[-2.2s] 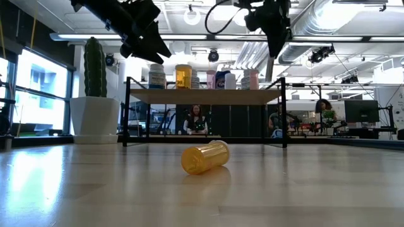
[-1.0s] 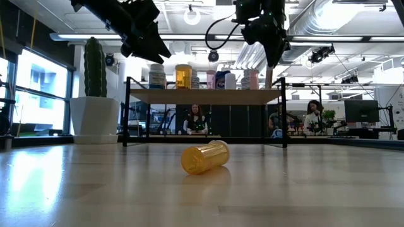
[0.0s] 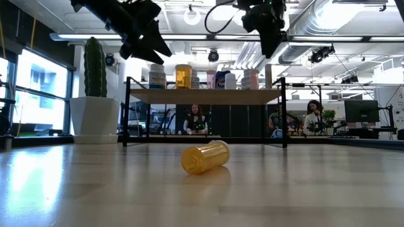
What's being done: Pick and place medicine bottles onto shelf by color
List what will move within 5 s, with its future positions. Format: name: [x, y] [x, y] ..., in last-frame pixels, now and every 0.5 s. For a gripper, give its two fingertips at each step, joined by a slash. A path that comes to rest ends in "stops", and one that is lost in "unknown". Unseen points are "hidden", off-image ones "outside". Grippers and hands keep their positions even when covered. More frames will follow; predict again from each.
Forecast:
robot's left gripper: [163, 62]/[171, 56] [161, 60]/[167, 49] [154, 48]/[158, 28] [131, 49]/[135, 27] [126, 48]/[130, 23] [161, 23]/outside [191, 52]/[208, 25] [195, 102]/[217, 87] [195, 123]/[217, 111] [197, 156]/[221, 152] [192, 168]/[208, 175]
robot's right gripper: [265, 55]/[268, 58] [271, 33]/[274, 37] [290, 23]/[293, 30] [344, 21]/[354, 29] outside outside outside [403, 45]/outside [394, 47]/[402, 53] stops

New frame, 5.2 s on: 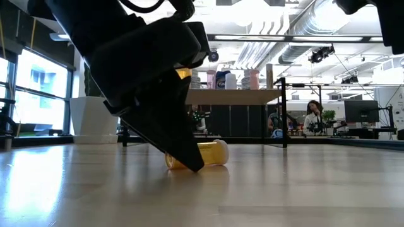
amber pill bottle with white cap: [197, 154] [199, 154] [201, 148] [246, 89] [273, 45] [273, 45] [271, 48] [266, 52] stops
robot's left gripper: [191, 170]/[202, 177] [193, 171]/[197, 174] [197, 165]/[200, 166] [247, 106]/[251, 101] [274, 57]/[279, 50] [271, 58]/[276, 52] [268, 59]/[273, 54] [264, 62]/[269, 57] stops
robot's right gripper: [392, 46]/[400, 53] [386, 39]/[394, 48] [368, 15]/[377, 33] outside/[340, 19] [285, 8]/[298, 29] [270, 25]/[282, 43] [269, 44]/[281, 58] [270, 46]/[280, 57] [269, 47]/[278, 57] [265, 40]/[277, 55] [267, 40]/[279, 55]

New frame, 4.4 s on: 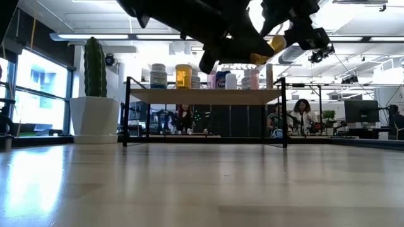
amber pill bottle with white cap: [268, 50] [267, 50] [267, 50] [267, 50] [266, 54] [257, 53] [243, 35] [241, 28] [240, 33] [238, 52] [236, 68]
robot's left gripper: [266, 61]/[272, 57] [265, 61]/[271, 57] [264, 61]/[270, 57] [265, 63]/[272, 58] [248, 81]/[259, 69] [217, 78]/[224, 68] [189, 64]/[194, 53] [183, 62]/[189, 51] [181, 63]/[188, 52] [177, 66]/[184, 55] [178, 66]/[184, 55]
robot's right gripper: [263, 40]/[274, 54] [267, 40]/[279, 55] [269, 43]/[277, 52] [269, 43]/[276, 52] [268, 48]/[274, 55] [260, 47]/[265, 55] [247, 30]/[251, 38] [245, 21]/[248, 28] [242, 27]/[244, 30] [240, 46]/[241, 48] [238, 63]/[237, 63]

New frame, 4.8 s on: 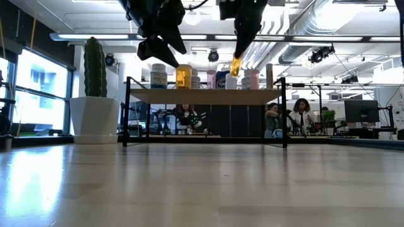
amber pill bottle with white cap: [236, 64] [236, 73] [237, 79] stops
robot's left gripper: [177, 66]/[184, 55] [178, 66]/[184, 55] [178, 66]/[184, 55] [178, 66]/[184, 55] [178, 66]/[184, 55] [178, 66]/[184, 55] [169, 59]/[174, 51] [145, 45]/[144, 39] [140, 40]/[138, 34] stops
robot's right gripper: [237, 57]/[237, 58] [236, 65]/[236, 65] [239, 73]/[238, 73] [237, 73]/[235, 72] [238, 73]/[237, 72] [239, 65]/[240, 65] [240, 47]/[244, 51] [242, 28]/[251, 36] [269, 19]/[283, 26] [300, 5]/[320, 13] outside

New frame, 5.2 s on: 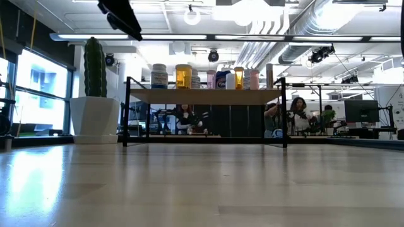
cream cylindrical bottle: hidden hidden hidden hidden hidden hidden [371, 43] [276, 24] [182, 6] hidden hidden
robot's left gripper: [141, 40]/[140, 33] [140, 40]/[141, 32] [139, 41]/[142, 32] [139, 41]/[142, 32] [142, 51]/[145, 43] [142, 53]/[144, 46] [134, 34]/[131, 26] [126, 17]/[122, 9] outside outside outside
robot's right gripper: outside outside outside outside outside outside [372, 56]/[361, 67] outside/[188, 8] outside/[158, 1] outside outside

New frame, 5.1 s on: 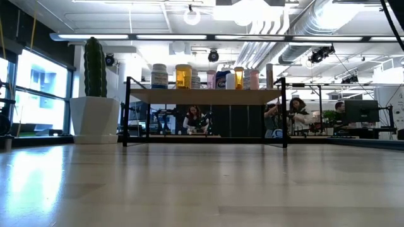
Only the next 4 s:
robot's left gripper: outside outside outside outside outside outside outside [139, 4]/[136, 4] [156, 1]/[154, 4]

